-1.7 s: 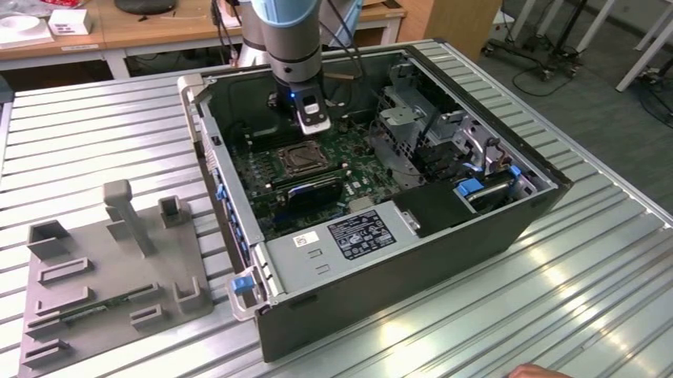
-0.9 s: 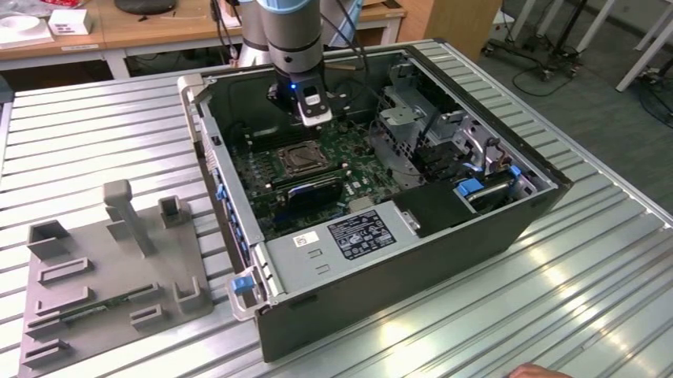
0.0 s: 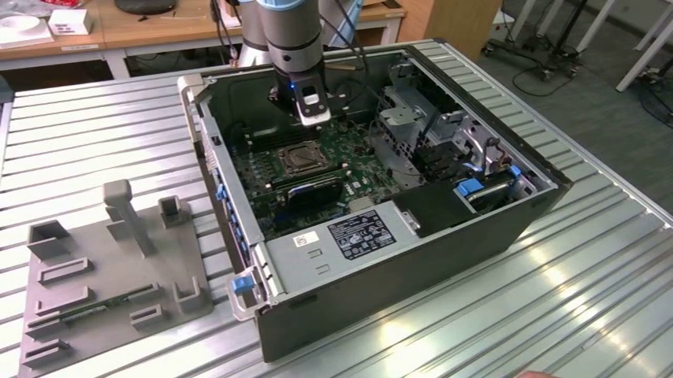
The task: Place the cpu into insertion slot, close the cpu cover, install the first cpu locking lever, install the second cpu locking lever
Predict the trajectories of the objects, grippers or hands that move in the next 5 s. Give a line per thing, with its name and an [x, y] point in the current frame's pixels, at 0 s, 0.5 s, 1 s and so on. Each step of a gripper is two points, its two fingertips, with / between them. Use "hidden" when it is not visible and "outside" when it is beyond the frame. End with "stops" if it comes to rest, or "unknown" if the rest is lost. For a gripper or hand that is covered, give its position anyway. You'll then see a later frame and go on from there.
gripper: [312, 130]/[312, 130] [312, 131]/[312, 131] [313, 135]/[313, 135] [312, 136]/[312, 136] [310, 139]/[310, 139] [310, 146]/[309, 146] [309, 148]/[308, 148] [309, 148]/[308, 148] [308, 148]/[307, 148] stops

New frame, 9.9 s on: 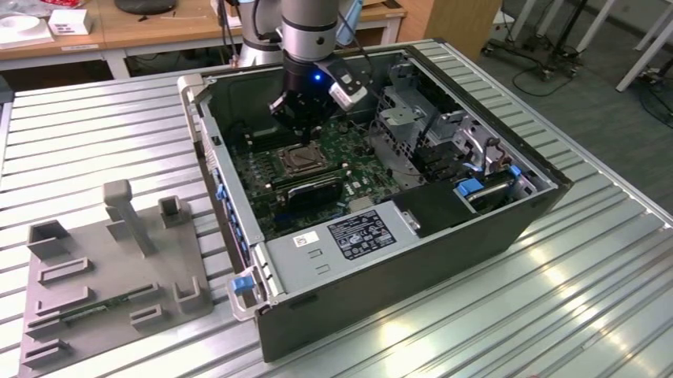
gripper: [306, 145]/[306, 145] [307, 143]/[306, 143] [307, 143]/[306, 143] [307, 143]/[307, 143] [309, 146]/[308, 146] [310, 148]/[309, 148] [310, 149]/[310, 149] [312, 151]/[311, 151] [314, 155]/[314, 155] stops

